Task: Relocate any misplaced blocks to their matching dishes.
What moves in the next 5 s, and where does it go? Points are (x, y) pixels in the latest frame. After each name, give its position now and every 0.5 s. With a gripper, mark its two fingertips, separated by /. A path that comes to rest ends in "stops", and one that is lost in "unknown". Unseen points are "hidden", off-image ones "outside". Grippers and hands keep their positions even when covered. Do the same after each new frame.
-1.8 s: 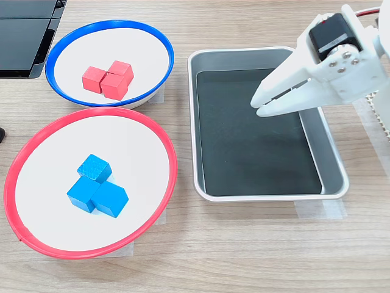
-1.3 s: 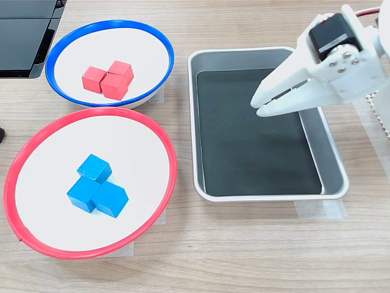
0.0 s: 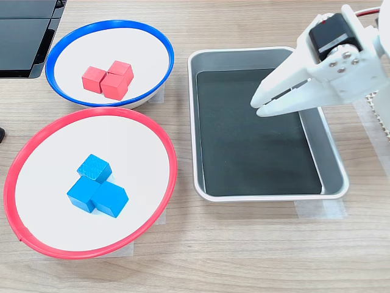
red cube: (121, 73) (121, 73) (121, 73) (121, 73) (121, 73) (121, 73) (121, 73) (121, 73) (121, 73) (119, 64) (114, 49)
gripper: (262, 94)/(262, 94) (262, 94)/(262, 94) (263, 93)/(263, 93) (214, 32)/(214, 32) (150, 17)/(142, 13) (136, 36)/(124, 30) (133, 56)/(117, 48) (133, 73)/(114, 65) (132, 78)/(115, 70) (133, 75)/(132, 74) (104, 55)/(103, 54)

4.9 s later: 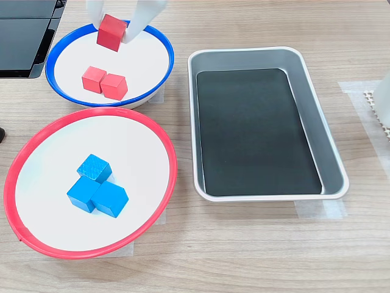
red cube: (112, 32) (122, 114) (122, 166) (116, 177) (115, 178) hidden hidden hidden hidden (109, 162) (109, 162)
blue cube: (110, 199) (110, 199) (110, 199) (108, 202) (108, 203) hidden hidden hidden (113, 165) (122, 93) (140, 59)
blue cube: (94, 170) (94, 170) (91, 172) (90, 174) hidden hidden (90, 174) hidden hidden (81, 170) (81, 170)
gripper: (114, 41)/(113, 41) (123, 138)/(122, 138) (136, 150)/(122, 154) (129, 141)/(97, 159) (112, 155)/(90, 180) (146, 179)/(128, 206) (133, 182)/(114, 207) (123, 180)/(120, 184) (115, 175)/(114, 176) (124, 69)/(123, 70) (139, 53)/(138, 53)

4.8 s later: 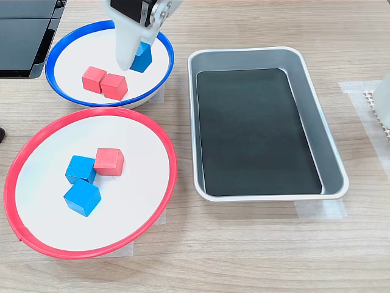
red cube: (114, 87) (114, 87) (114, 87) (113, 87) (113, 88) (113, 88) (113, 88) (113, 88) (113, 87) (110, 77) (104, 77)
blue cube: (138, 57) (143, 62) (139, 67) (130, 73) (127, 77) (125, 76) (122, 75) hidden hidden hidden (118, 72)
gripper: (137, 56)/(136, 57) (141, 56)/(141, 56) (140, 58)/(134, 64) (132, 69)/(120, 81) (134, 78)/(123, 91) (142, 80)/(131, 92) (133, 85)/(122, 97) (124, 87)/(114, 97) (121, 85)/(117, 89) (123, 86)/(123, 87) (110, 72)/(110, 72)

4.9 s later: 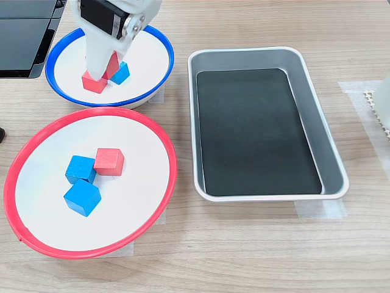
red cube: (105, 65) (99, 125) (128, 160) (134, 156) (129, 169) (127, 173) (131, 173) (136, 174) stops
blue cube: (81, 170) (81, 170) (81, 170) (81, 170) (80, 171) (79, 172) (77, 172) (75, 172) (73, 172) hidden hidden
gripper: (111, 66)/(111, 66) (111, 125)/(111, 126) (137, 153)/(137, 154) (141, 144)/(138, 150) (132, 143)/(127, 154) (122, 164)/(112, 181) (110, 164)/(95, 177) (109, 176)/(92, 192) (116, 184)/(98, 202) (107, 182)/(89, 198) (94, 182)/(80, 194)

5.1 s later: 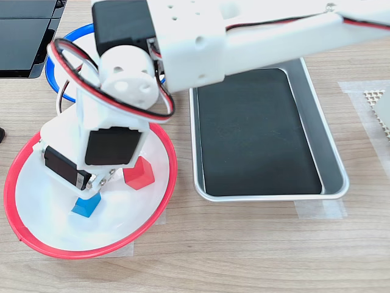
blue cube: (83, 200) (86, 199) (88, 152) (95, 108) (113, 86) (130, 65) (132, 72) (133, 75) (129, 79) stops
gripper: (94, 182)/(81, 193) (94, 185)/(93, 186) (93, 168)/(92, 168) (95, 68)/(95, 69) (118, 48)/(118, 48) (129, 60)/(129, 60) (130, 65)/(129, 66) (132, 65)/(124, 75) (112, 43)/(105, 56) (94, 39)/(88, 51) (83, 53)/(76, 66)

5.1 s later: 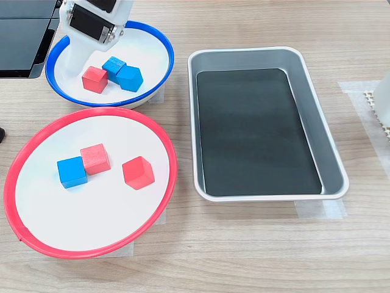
red cube: (94, 80) (94, 80) (94, 80) (95, 79) (96, 78) (90, 74) (85, 70) (83, 75) (96, 120) (109, 165) (120, 201)
blue cube: (115, 70) (115, 70) (115, 70) (115, 70) (117, 71) (119, 71) (122, 70) stops
gripper: (81, 57)/(74, 70) (85, 60)/(78, 73) (94, 60)/(86, 74) (99, 64)/(91, 78) (97, 67)/(92, 77) (100, 72)/(100, 73) (90, 51)/(90, 52) (83, 84)/(82, 85) (93, 142)/(92, 143) (101, 166)/(100, 167) (134, 178)/(128, 193)

